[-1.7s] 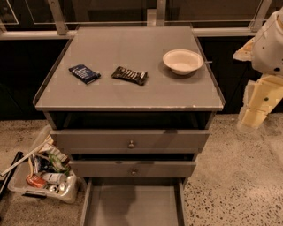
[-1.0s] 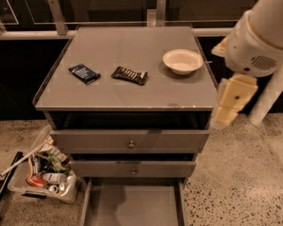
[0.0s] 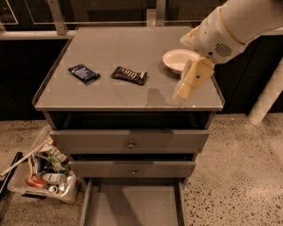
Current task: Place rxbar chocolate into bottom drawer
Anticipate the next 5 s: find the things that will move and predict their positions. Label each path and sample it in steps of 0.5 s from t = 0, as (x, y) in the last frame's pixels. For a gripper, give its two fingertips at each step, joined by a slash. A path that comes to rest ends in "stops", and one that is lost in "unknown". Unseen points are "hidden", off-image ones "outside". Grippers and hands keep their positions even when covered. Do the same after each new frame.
robot gripper with yellow fingers: (178, 100)/(181, 41) (173, 90)/(177, 37) (165, 85)/(170, 38) (157, 85)/(161, 42) (150, 86)/(154, 47) (145, 88)/(149, 52) (141, 89)/(146, 55) (138, 88)/(144, 57) (137, 87)/(142, 62) (135, 86)/(140, 66) (135, 84)/(138, 70)

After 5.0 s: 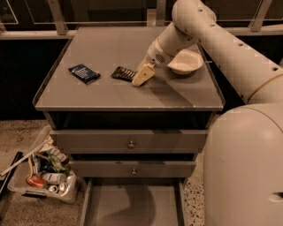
black chocolate rxbar: (130, 76) (129, 76) (128, 76) (126, 75) (124, 71) (132, 67) (146, 67) (161, 72) (171, 83) (175, 89) (179, 95)
robot gripper with yellow fingers: (135, 84)/(138, 70) (135, 83)/(137, 72) (134, 82)/(136, 72) (133, 81)/(134, 70) (132, 78)/(133, 66) (141, 74)/(142, 61) (156, 75)/(156, 60) (171, 83)/(171, 64) (181, 96)/(182, 76) (185, 102)/(186, 82) (188, 107)/(190, 87)

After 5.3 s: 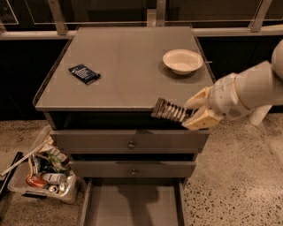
black chocolate rxbar: (176, 113) (173, 144) (172, 163) (169, 162) (168, 161) (163, 168) (158, 174) (158, 180) (157, 184) (155, 188) (153, 192)
robot gripper with yellow fingers: (185, 125)/(186, 105) (183, 157)/(183, 137) (181, 177)/(181, 157) (177, 175)/(178, 156) (175, 174)/(176, 155) (168, 180)/(169, 162) (163, 185)/(165, 169) (161, 191)/(163, 175) (160, 195)/(161, 180) (157, 198)/(159, 183) (155, 201)/(157, 186)

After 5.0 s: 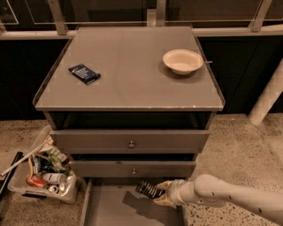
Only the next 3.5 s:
black chocolate rxbar: (153, 192) (149, 200) (147, 201) (145, 201) (145, 203) (146, 204) stops
robot gripper with yellow fingers: (155, 201)/(157, 186) (152, 209)/(154, 195) (149, 210)/(151, 196) (147, 209)/(150, 196) (148, 211)/(150, 198) (149, 212)/(151, 199) stops

